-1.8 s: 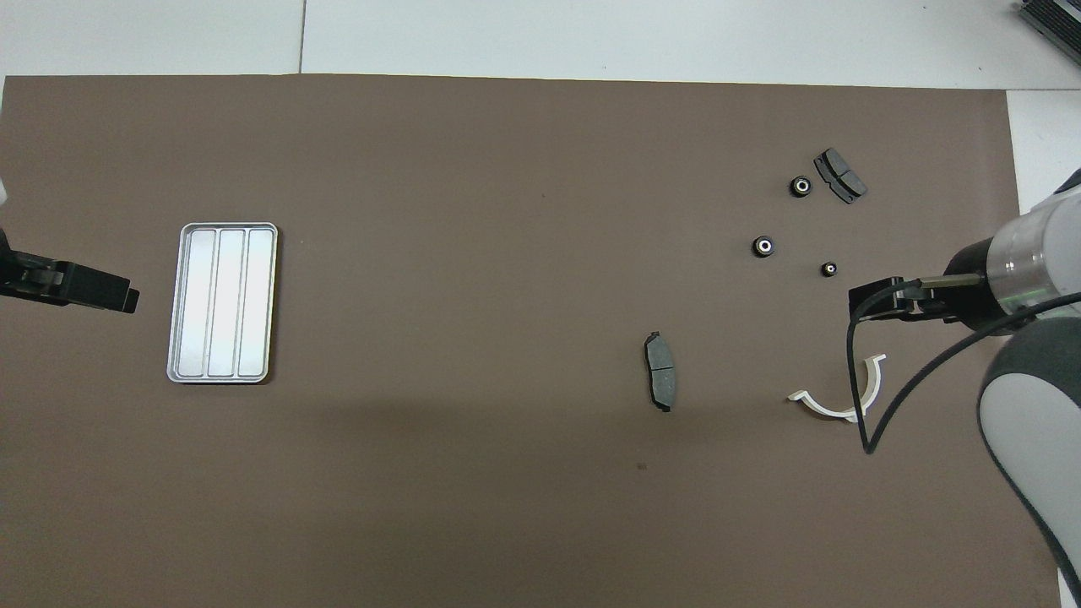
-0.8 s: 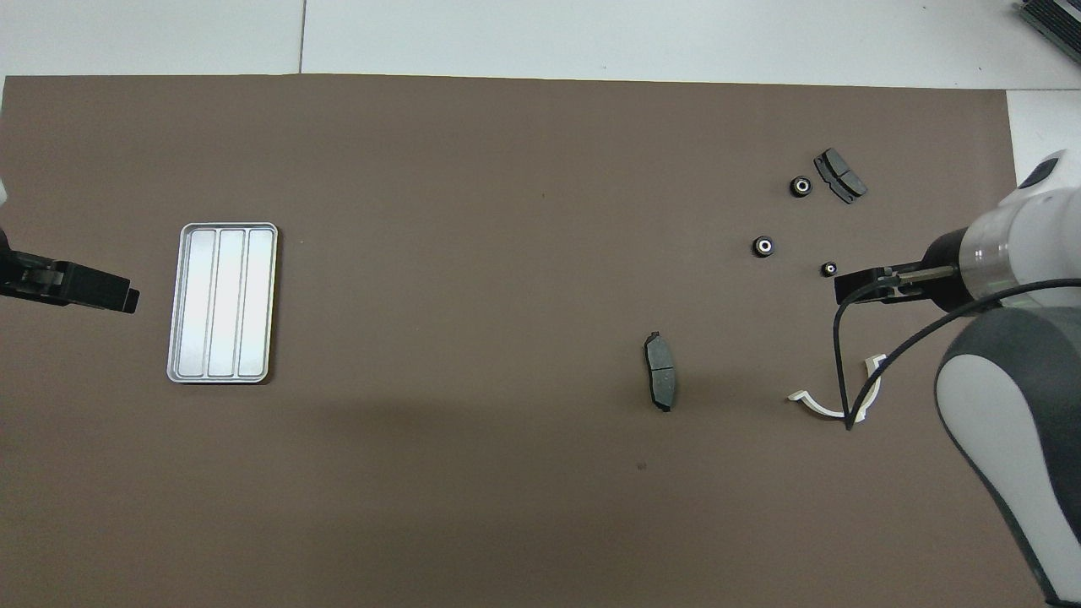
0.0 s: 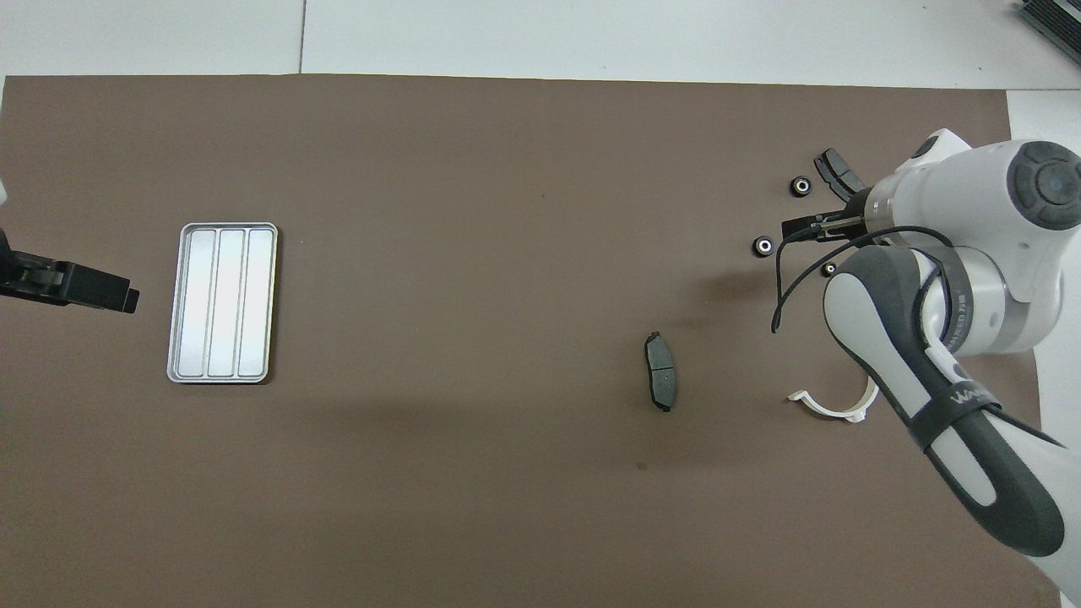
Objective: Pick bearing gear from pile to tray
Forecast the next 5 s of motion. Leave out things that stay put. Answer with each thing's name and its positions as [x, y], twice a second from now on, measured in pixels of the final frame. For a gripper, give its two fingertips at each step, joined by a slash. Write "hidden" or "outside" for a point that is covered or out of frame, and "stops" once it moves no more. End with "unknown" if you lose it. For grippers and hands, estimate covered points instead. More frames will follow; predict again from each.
robot's right gripper: [852, 226]/[790, 233] [821, 221]/[762, 229] [790, 229]/[735, 237] [788, 239]/[742, 246] [780, 245]/[749, 250] [774, 246]/[754, 249] [759, 226]/[737, 228] [645, 239]/[622, 243] [543, 270]/[520, 274] [516, 261]/[492, 264] [525, 262]/[478, 265]

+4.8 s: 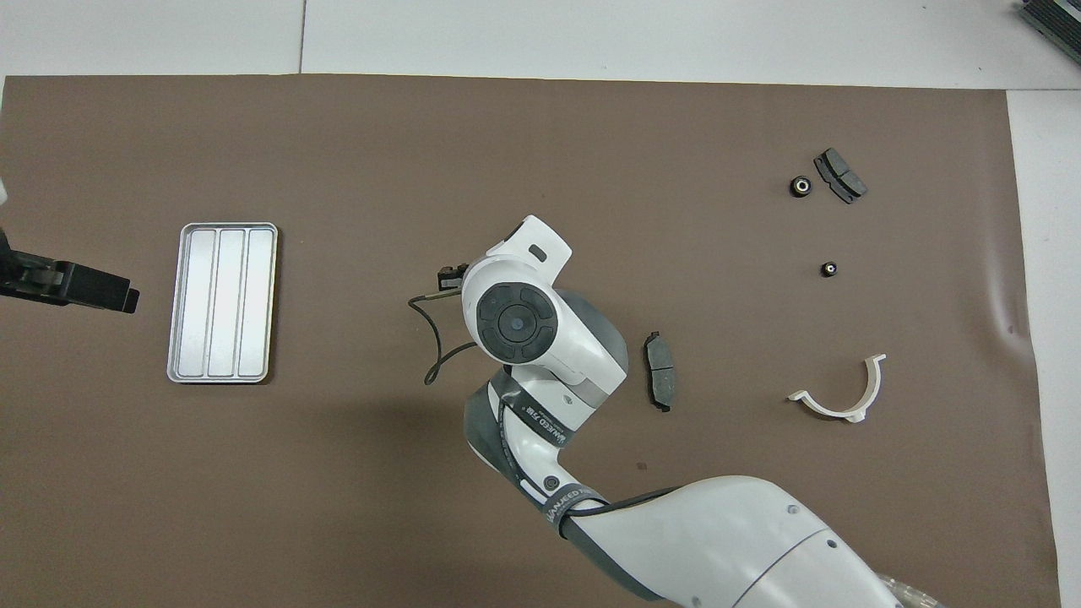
black bearing gear: hidden [502, 267] [502, 267] hidden hidden hidden hidden hidden [267, 250] [257, 280] [238, 334]
robot's left gripper: [126, 299]/[35, 287] [177, 274]/[89, 270] [412, 261]/[344, 279] [522, 262]/[463, 281] [529, 249]/[474, 268] [517, 256]/[491, 265] [515, 258]/[493, 265] [500, 247]/[479, 254] [339, 214]/[316, 221] [233, 287]/[211, 290] [244, 326]/[217, 328]
robot's right gripper: [514, 265]/[468, 269] [574, 235]/[527, 236] [713, 185]/[666, 188] [826, 173]/[779, 178] [835, 165]/[791, 168] [827, 170]/[788, 172] [819, 182]/[785, 184] [811, 186]/[788, 187] [810, 186]/[788, 187] [753, 174]/[732, 177] [621, 174]/[599, 179]

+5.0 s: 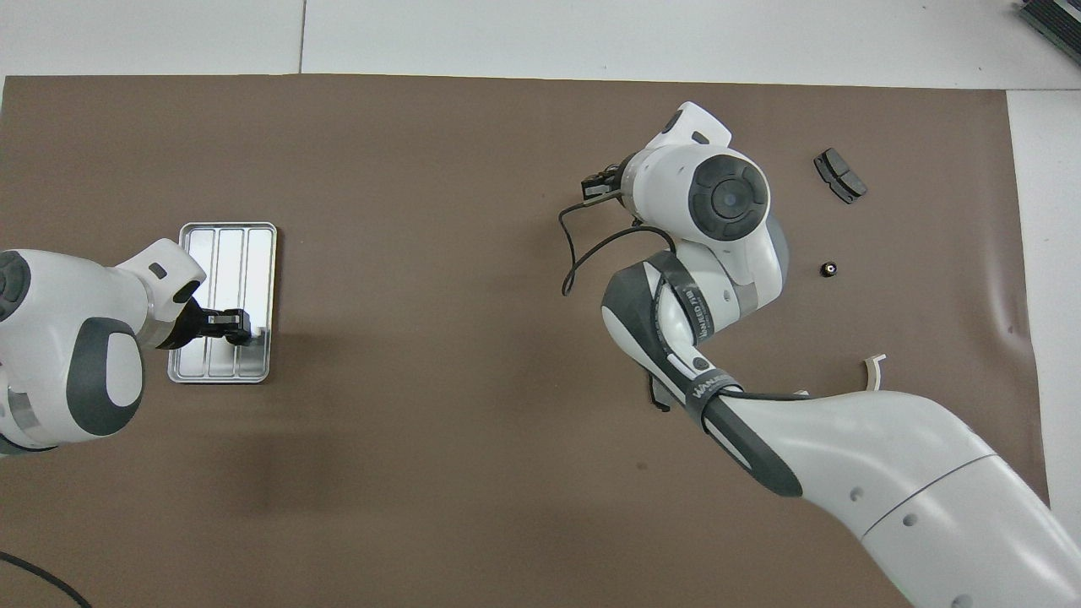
black bearing gear: hidden hidden hidden hidden [436, 291] hidden hidden hidden [236, 270] [192, 322] [202, 339]
robot's left gripper: [243, 325]/[217, 327] [236, 281]/[174, 284] [279, 243]/[211, 250] [316, 226]/[250, 234] [444, 250]/[386, 263] [462, 278]/[415, 291] [447, 283]/[427, 290] [416, 258]/[395, 265] [238, 259]/[214, 264] [200, 318]/[178, 322] [212, 325]/[167, 331]
robot's right gripper: [630, 173]/[609, 178] [513, 210]/[491, 219] [452, 265]/[430, 278] [458, 268]/[420, 289] [553, 208]/[513, 221] [687, 201]/[647, 205] [785, 202]/[742, 206] [841, 221]/[797, 227] [847, 246]/[805, 249] [844, 262]/[808, 264] [845, 266]/[820, 267]

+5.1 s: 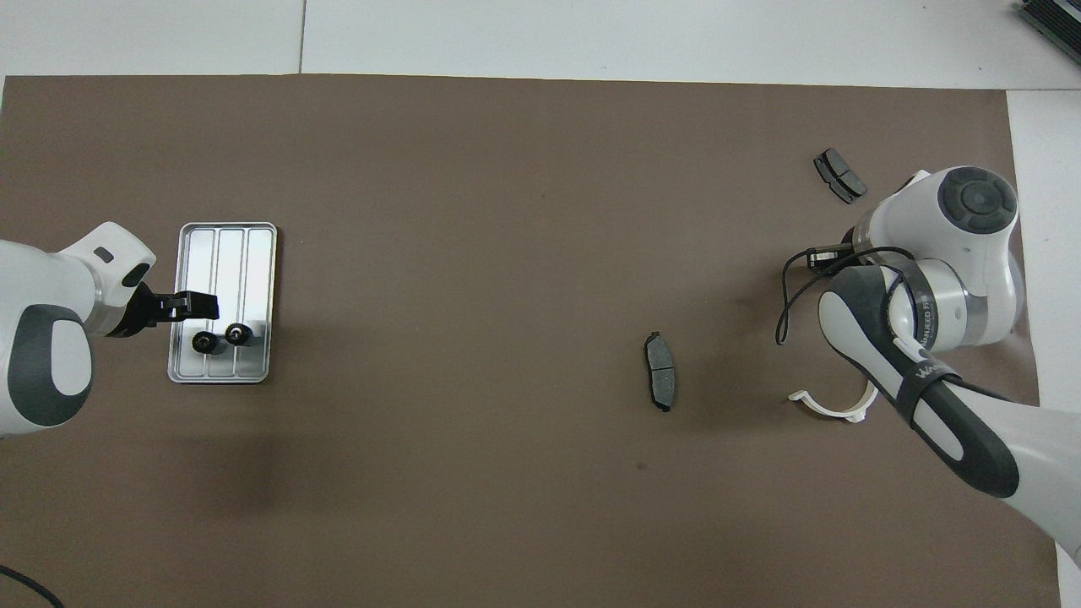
robot's left gripper: [210, 311]/[154, 318] [194, 258]/[126, 263] [213, 240]/[140, 239] [247, 251]/[170, 240] [243, 249]/[166, 241] [247, 241]/[171, 240] [268, 230]/[196, 233] [391, 246]/[329, 256] [463, 277]/[429, 286] [460, 276]/[432, 283] [455, 276]/[436, 280]
robot's right gripper: [844, 266]/[821, 267] [839, 264]/[824, 265] [791, 218]/[775, 220] [667, 193]/[651, 197] [514, 226]/[498, 230] [458, 265]/[438, 270] [466, 266]/[411, 276] [562, 205]/[502, 206] [672, 193]/[608, 190] [823, 219]/[746, 216] [915, 265]/[831, 259]

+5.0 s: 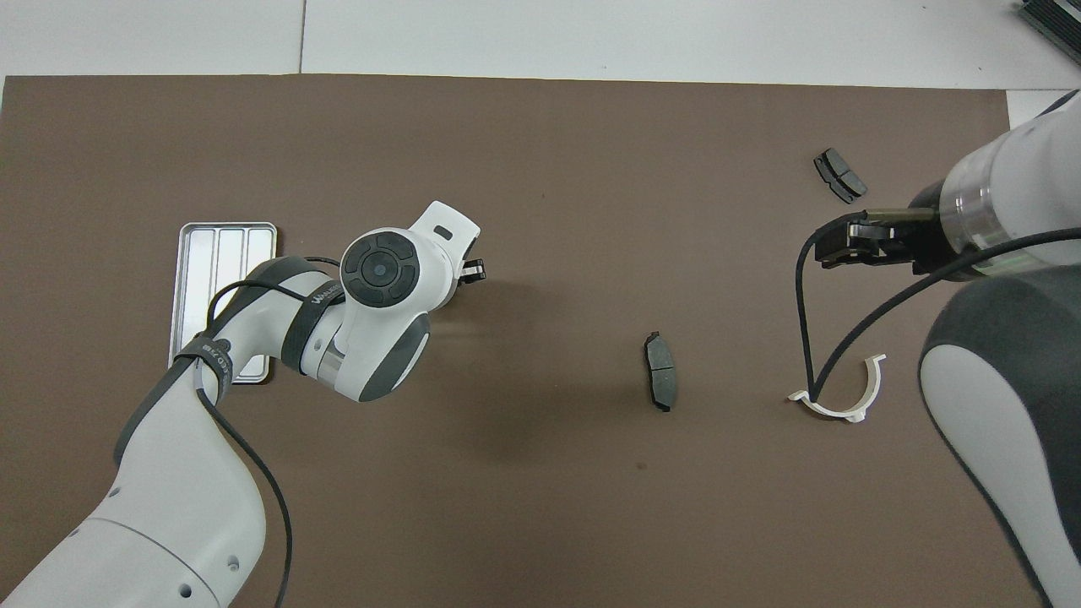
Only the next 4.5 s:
robot's left gripper: [457, 275]/[435, 280] [446, 268]/[432, 271] [294, 225]/[278, 228] [225, 270]/[209, 271] [235, 280]/[204, 281] [231, 257]/[166, 258] [249, 280]/[175, 273] [175, 285]/[84, 278] [175, 288]/[84, 282] [160, 284]/[69, 277]
robot's right gripper: [914, 263]/[830, 258] [958, 299]/[874, 293] [913, 331]/[836, 324] [938, 335]/[852, 324] [961, 351]/[875, 336] [979, 345]/[892, 329] [1012, 349]/[925, 332] [996, 328]/[907, 316] [1009, 326]/[918, 317] [1031, 305]/[939, 300]

